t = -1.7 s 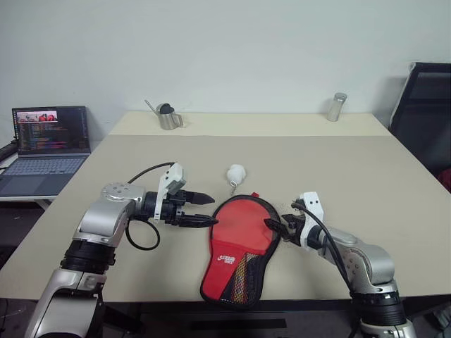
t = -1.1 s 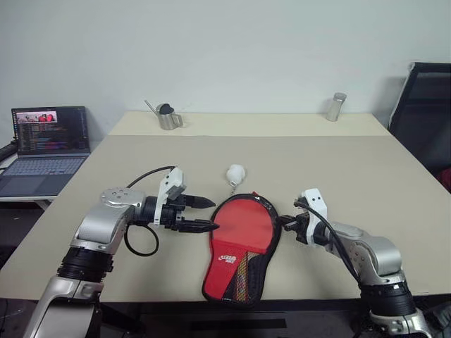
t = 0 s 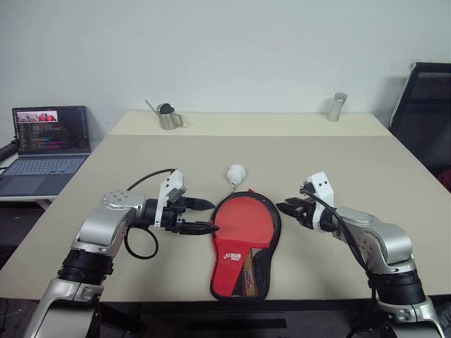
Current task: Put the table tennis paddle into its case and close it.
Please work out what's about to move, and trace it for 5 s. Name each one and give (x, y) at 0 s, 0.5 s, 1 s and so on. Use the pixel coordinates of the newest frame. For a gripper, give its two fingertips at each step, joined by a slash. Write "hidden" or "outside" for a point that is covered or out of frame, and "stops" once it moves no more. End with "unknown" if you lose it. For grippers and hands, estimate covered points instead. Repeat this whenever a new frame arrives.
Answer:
red and black paddle case: (245, 244) (245, 244) (245, 244) (245, 244) (245, 245) (244, 246) (245, 248) (247, 252) stops
white plush keychain: (236, 175) (236, 175) (236, 175) (236, 175) (236, 174) (237, 173) (238, 175) (241, 178) (246, 182) stops
left gripper: (216, 207)/(219, 228) (224, 215)/(230, 236) (229, 220)/(237, 242) (226, 219)/(235, 239) (222, 196)/(222, 210) (218, 174)/(208, 180) (226, 173)/(221, 179) (243, 180)/(250, 188) (248, 178)/(258, 187) (251, 175)/(264, 184) (242, 165)/(256, 172)
right gripper: (276, 204)/(285, 200) (258, 177)/(274, 173) (239, 165)/(258, 160) (218, 174)/(238, 166) (227, 198)/(247, 187) (236, 221)/(255, 208) (237, 228)/(257, 215) stops

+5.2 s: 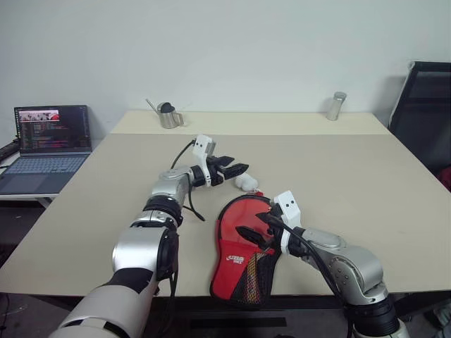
black mesh office chair: (425, 120) (428, 124) (432, 128) (435, 131) (434, 130) (432, 130) (433, 130) (434, 131) (436, 133) (441, 155) (440, 158)
left gripper: (235, 159)/(249, 166) (226, 171)/(238, 183) (217, 183)/(227, 199) (211, 189)/(220, 208) (212, 190)/(220, 209) (213, 190)/(221, 210) (214, 191)/(221, 211) (214, 197)/(221, 217) (214, 207)/(224, 229) (214, 209)/(224, 231) (224, 209)/(232, 230)
right gripper: (235, 227)/(256, 215) (243, 221)/(261, 210) (251, 214)/(267, 206) (257, 209)/(271, 203) (261, 207)/(271, 203) (265, 206)/(270, 203) (263, 207)/(268, 204) (267, 201)/(276, 196) (250, 176)/(261, 173) (233, 179)/(246, 174) (230, 187)/(236, 178)

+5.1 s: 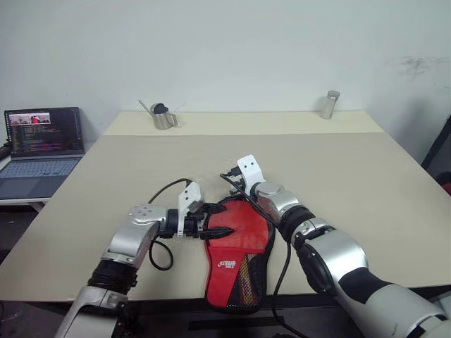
red and black paddle case: (240, 253) (240, 253) (240, 252) (243, 251) (247, 251) (251, 252) (253, 254) (248, 260) (245, 261) (242, 262) (240, 262)
white plush keychain: (239, 183) (239, 183) (254, 181) (266, 176) (289, 184) (305, 203) (309, 244) (314, 277) (309, 283) (299, 282) (295, 281)
black mesh office chair: (440, 158) (440, 158) (440, 158) (442, 161) (445, 168) (448, 174) (449, 177) hidden hidden (445, 169) (445, 168)
left gripper: (227, 208)/(235, 230) (241, 219)/(247, 242) (242, 215)/(248, 237) (245, 214)/(252, 234) (249, 213)/(256, 233) (253, 211)/(261, 231) (254, 208)/(262, 228) (258, 208)/(266, 228) (251, 206)/(258, 228) (239, 204)/(245, 226) (226, 207)/(230, 230)
right gripper: (230, 188)/(234, 179) (230, 189)/(234, 180) (244, 186)/(250, 177) (256, 183)/(261, 174) (282, 191)/(286, 181) (299, 208)/(304, 200) (307, 242)/(314, 236) (310, 275)/(318, 267) (301, 261)/(311, 253) (287, 228)/(298, 220) (275, 217)/(286, 210)

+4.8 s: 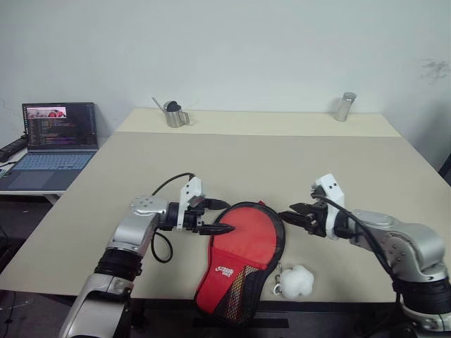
red and black paddle case: (241, 262) (239, 262) (240, 257) (239, 247) (238, 243) (239, 244) (240, 244) (240, 244) (240, 244) (241, 244) (244, 245)
white plush keychain: (295, 282) (294, 281) (292, 280) (287, 275) (285, 272) (286, 273) (286, 273) (286, 273) (288, 273) (299, 273) (304, 284)
left gripper: (230, 206)/(235, 228) (220, 210)/(223, 234) (214, 214)/(215, 239) (213, 215)/(215, 241) (218, 215)/(220, 240) (228, 211)/(229, 234) (243, 207)/(246, 229) (249, 208)/(251, 230) (250, 210)/(253, 233) (253, 215)/(254, 238) (257, 218)/(258, 241)
right gripper: (278, 214)/(289, 206) (269, 222)/(281, 215) (268, 218)/(277, 213) (263, 203)/(269, 200) (256, 199)/(265, 193) (262, 201)/(276, 192) (281, 234)/(298, 220) (278, 266)/(297, 251) (279, 274)/(295, 262) (294, 273)/(306, 263) (298, 284)/(308, 274)

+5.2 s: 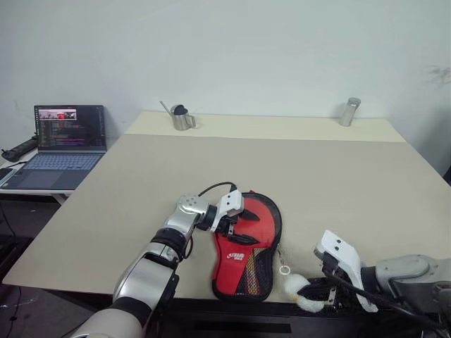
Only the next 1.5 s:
white plush keychain: (303, 292) (302, 331) (294, 334) (270, 334)
right gripper: (297, 293)/(307, 280) (306, 336)/(312, 323) (302, 337)/(306, 327) (293, 327)/(293, 292)

